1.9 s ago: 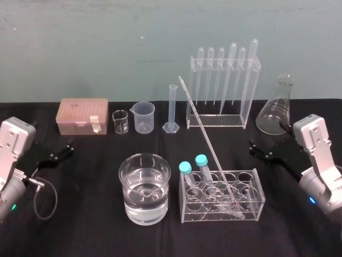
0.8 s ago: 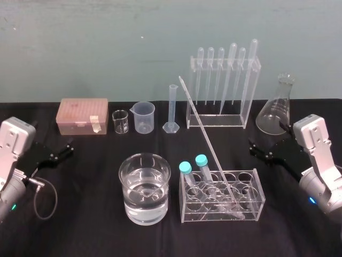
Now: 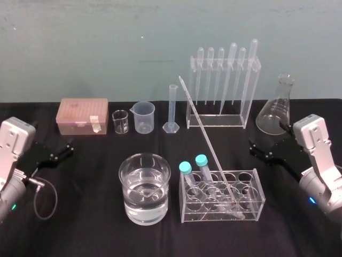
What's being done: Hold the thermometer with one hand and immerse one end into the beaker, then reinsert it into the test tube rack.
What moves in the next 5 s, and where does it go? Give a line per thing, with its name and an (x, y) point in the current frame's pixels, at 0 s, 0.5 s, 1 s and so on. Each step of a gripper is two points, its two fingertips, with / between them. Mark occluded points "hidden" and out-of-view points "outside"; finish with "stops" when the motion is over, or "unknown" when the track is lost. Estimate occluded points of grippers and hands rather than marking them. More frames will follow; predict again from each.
glass thermometer with red tip: (208, 141) (208, 141) (208, 141) (208, 141) (208, 141) (208, 141) (208, 141) (208, 141) (208, 140) (207, 135) (220, 100)
robot's right gripper: (246, 137)/(274, 122) (246, 137)/(274, 121) (248, 121)/(276, 108) (227, 124)/(249, 108) (193, 124)/(212, 104) (176, 119)/(196, 100) (172, 118)/(193, 99) (174, 115)/(190, 101) (180, 111)/(187, 105) (184, 104)/(185, 103) (207, 66)/(209, 65)

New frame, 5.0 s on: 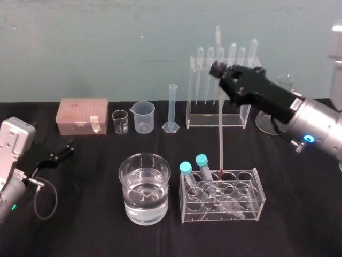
glass thermometer with red tip: (220, 100) (212, 50) (152, 73) (135, 104) (135, 130) (137, 135) (138, 135) stops
robot's right gripper: (207, 66)/(209, 65) (202, 1)/outside (129, 24)/(130, 23) (116, 77)/(117, 75) (116, 101)/(117, 99) (118, 105)/(119, 103) (118, 105)/(119, 103) (120, 104)/(121, 102) stops

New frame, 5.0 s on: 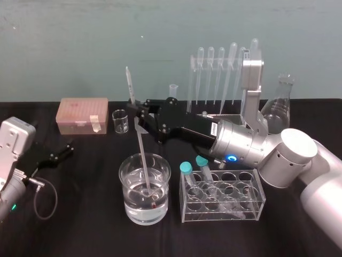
glass thermometer with red tip: (140, 137) (141, 137) (141, 137) (140, 139) (139, 140) (139, 141) (139, 141) (140, 141) (139, 141) (140, 131) (148, 77)
robot's right gripper: (121, 107)/(122, 105) (122, 106)/(123, 104) (122, 107)/(123, 104) (121, 108)/(122, 106) (121, 110)/(122, 108) (120, 111)/(121, 108) (120, 111)/(121, 109) (121, 111)/(122, 109) (121, 112)/(122, 110) (120, 112)/(121, 110) (134, 42)/(135, 41)

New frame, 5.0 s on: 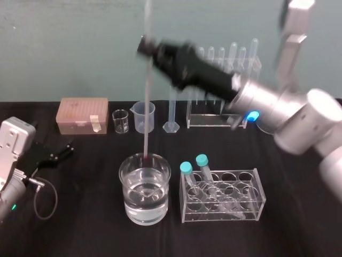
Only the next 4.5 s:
glass thermometer with red tip: (148, 77) (210, 68) (235, 84) (227, 107) (217, 120) (216, 128) (215, 134) (208, 142) stops
robot's right gripper: (134, 42)/(135, 41) outside (228, 60)/(229, 58) (216, 74)/(218, 73) (202, 91)/(204, 89) (200, 100)/(201, 98) (197, 107)/(199, 106) (196, 108)/(199, 105) (190, 112)/(200, 99) (239, 89)/(266, 76)

